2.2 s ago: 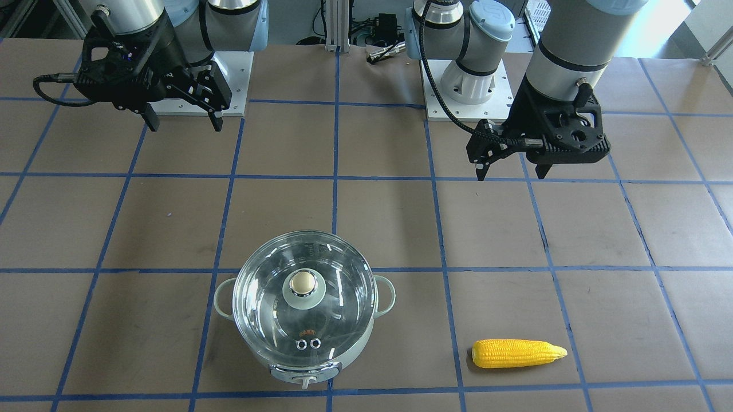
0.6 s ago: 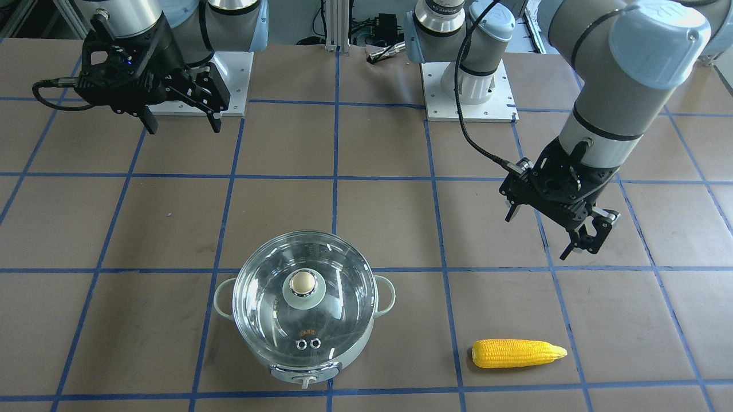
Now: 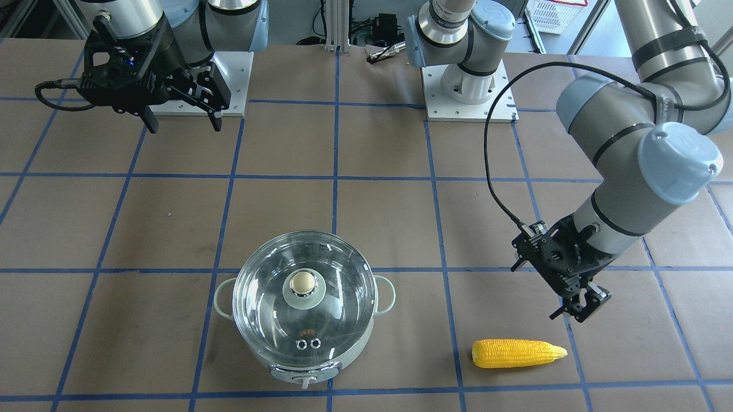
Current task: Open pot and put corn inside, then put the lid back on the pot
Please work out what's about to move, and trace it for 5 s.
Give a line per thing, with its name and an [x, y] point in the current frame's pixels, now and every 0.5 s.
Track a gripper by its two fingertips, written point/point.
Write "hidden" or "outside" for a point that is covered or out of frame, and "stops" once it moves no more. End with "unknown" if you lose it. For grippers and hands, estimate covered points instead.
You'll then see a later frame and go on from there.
glass pot lid: [304, 298] [304, 298] [304, 298] [304, 298] [299, 291] [291, 280] [283, 269] [232, 207] [190, 157] [182, 154] [176, 158]
yellow corn cob: [518, 354] [518, 354] [518, 354] [518, 354] [519, 353] [522, 351] [524, 349] [521, 334] [480, 309] [392, 287] [339, 288]
robot's left gripper: [552, 313]/[516, 270] [539, 343]/[510, 300] [534, 362]/[509, 318] [533, 370]/[510, 326] [529, 372]/[507, 329] [524, 372]/[503, 329] [526, 362]/[513, 338] [555, 353]/[541, 333] [497, 321]/[484, 305] [385, 295]/[377, 280] [324, 290]/[321, 275]
robot's right gripper: [219, 131]/[160, 132] [217, 142]/[157, 143] [266, 232]/[205, 235] [323, 291]/[268, 290] [326, 297]/[277, 295] [318, 297]/[290, 296] [307, 276]/[277, 276] [232, 184]/[198, 184] [209, 149]/[176, 150] [194, 149]/[161, 150] [187, 152]/[154, 155]

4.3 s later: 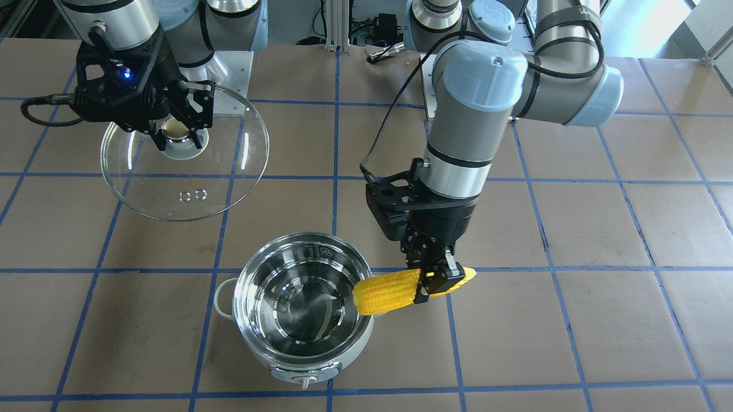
glass pot lid: [184, 152] [179, 156] [173, 160] [172, 161] [172, 161] [171, 161] [167, 173] [162, 188] [208, 223] [263, 263] [300, 289]
yellow corn cob: [411, 287] [358, 288] [307, 289] [308, 296] [308, 304] [308, 316] stops
robot's left gripper: [420, 302]/[410, 286] [340, 286]/[336, 272] [310, 303]/[308, 289] [310, 311]/[308, 297] [311, 316]/[310, 302] [316, 322]/[306, 291] [327, 307]/[307, 268] [428, 264]/[381, 233] [524, 232]/[465, 219] [529, 202]/[476, 202] [528, 199]/[475, 200]
robot's right gripper: [200, 147]/[168, 148] [188, 152]/[156, 154] [186, 153]/[154, 156] [185, 154]/[153, 156] [185, 154]/[153, 156] [185, 153]/[152, 156] [184, 155]/[151, 158] [178, 173]/[143, 176] [220, 218]/[186, 222] [291, 278]/[261, 278] [317, 288]/[289, 287]

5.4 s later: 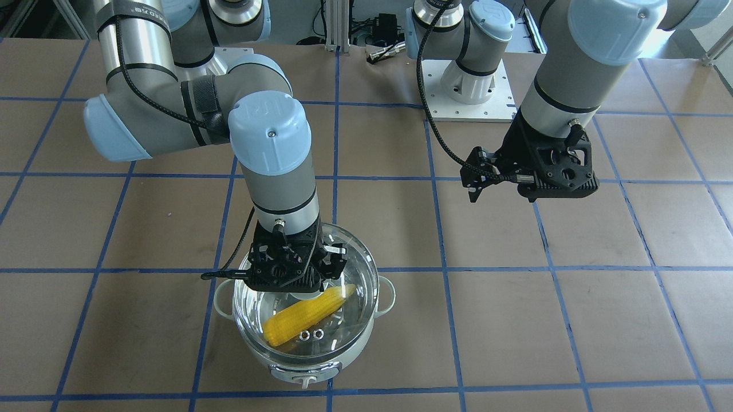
robot's right gripper: [320, 289]/[292, 288] [320, 288]/[293, 287] [317, 289]/[290, 288] [317, 293]/[289, 291] [318, 295]/[290, 294] [317, 296]/[289, 294] [316, 297]/[289, 295] [315, 297]/[288, 295] [315, 297]/[273, 294] [309, 283]/[252, 279] [254, 199]/[195, 194]

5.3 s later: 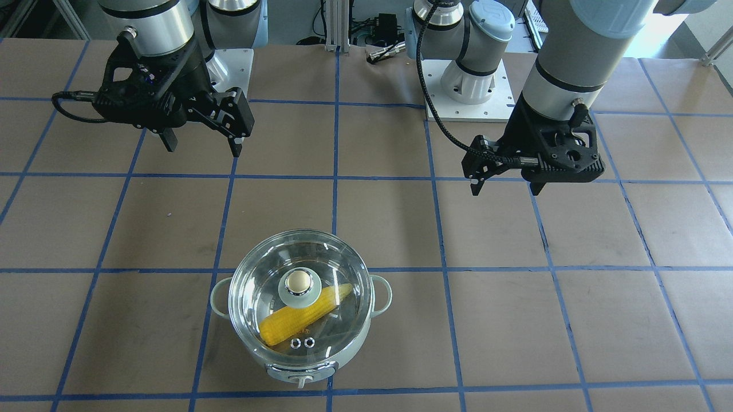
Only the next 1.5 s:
robot's right gripper: [238, 158]/[178, 152] [224, 137]/[162, 131] [224, 138]/[162, 132] [224, 148]/[161, 143]

